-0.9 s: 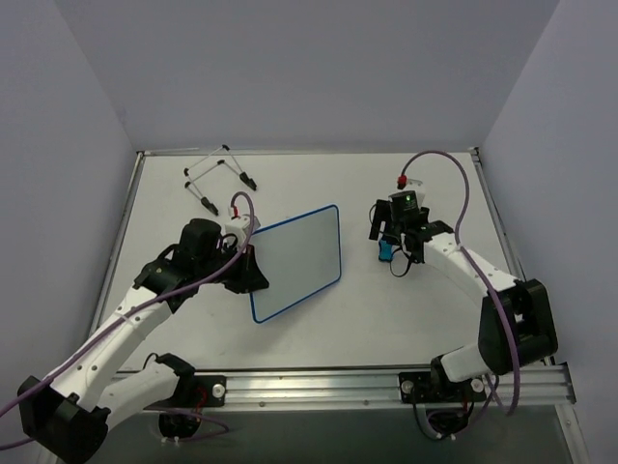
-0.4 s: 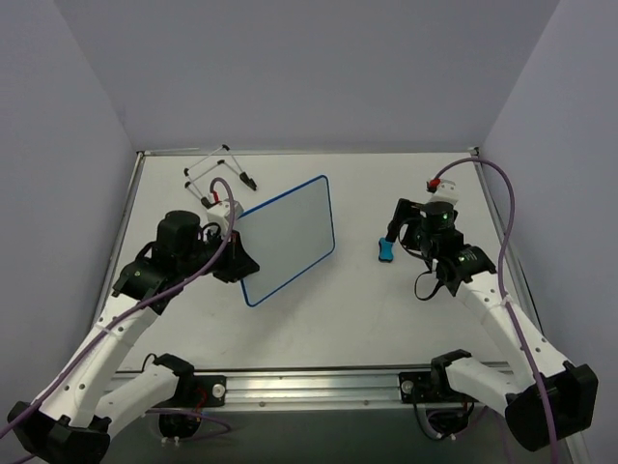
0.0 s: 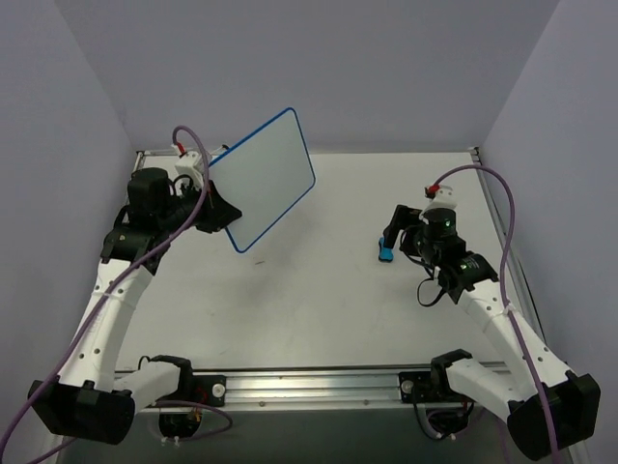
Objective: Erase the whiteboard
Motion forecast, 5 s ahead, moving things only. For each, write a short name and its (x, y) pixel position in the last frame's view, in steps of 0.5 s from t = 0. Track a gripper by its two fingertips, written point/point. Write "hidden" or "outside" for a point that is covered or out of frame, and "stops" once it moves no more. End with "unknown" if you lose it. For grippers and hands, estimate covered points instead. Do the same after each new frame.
blue-framed whiteboard: (264, 179) (219, 130) (196, 125) (196, 140) (201, 150) (209, 155) (213, 158) (213, 159) (213, 162) (211, 164) (210, 166)
robot's left gripper: (238, 209)/(239, 210) (191, 158)/(192, 159) (172, 155)/(172, 155) (172, 168)/(172, 169) (177, 176)/(178, 177) (184, 180)/(184, 180) (187, 182)/(187, 182) (187, 180)/(187, 180) (188, 184)/(188, 184) (188, 185)/(189, 185) (181, 192)/(183, 193)
robot's right gripper: (387, 231)/(417, 236) (386, 230)/(417, 235) (383, 228)/(418, 233) (368, 234)/(404, 235) (367, 235)/(403, 236) (366, 236)/(402, 236) (365, 237)/(401, 236) (364, 237)/(400, 237) stops

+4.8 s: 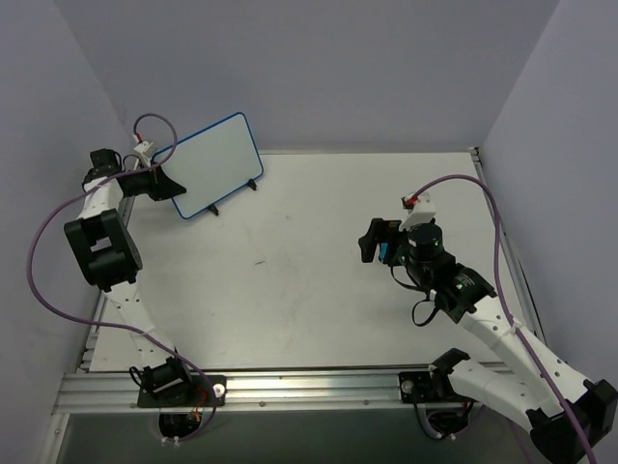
robot's left gripper: (184, 189)/(185, 190) (180, 194)/(184, 196) (184, 193)/(189, 195) (180, 197)/(185, 198) (174, 196)/(188, 200) (169, 194)/(186, 198) (148, 190)/(169, 192) (108, 185)/(137, 174) (146, 218)/(182, 209) (146, 256)/(185, 252) (138, 261)/(178, 256)
robot's right gripper: (360, 240)/(396, 238) (359, 240)/(395, 238) (358, 241)/(394, 238) (358, 242)/(393, 239) (357, 242)/(393, 239) (357, 242)/(392, 239) (356, 242)/(392, 238) (361, 240)/(398, 238) (376, 229)/(415, 231) (409, 214)/(453, 223) (426, 222)/(471, 233)

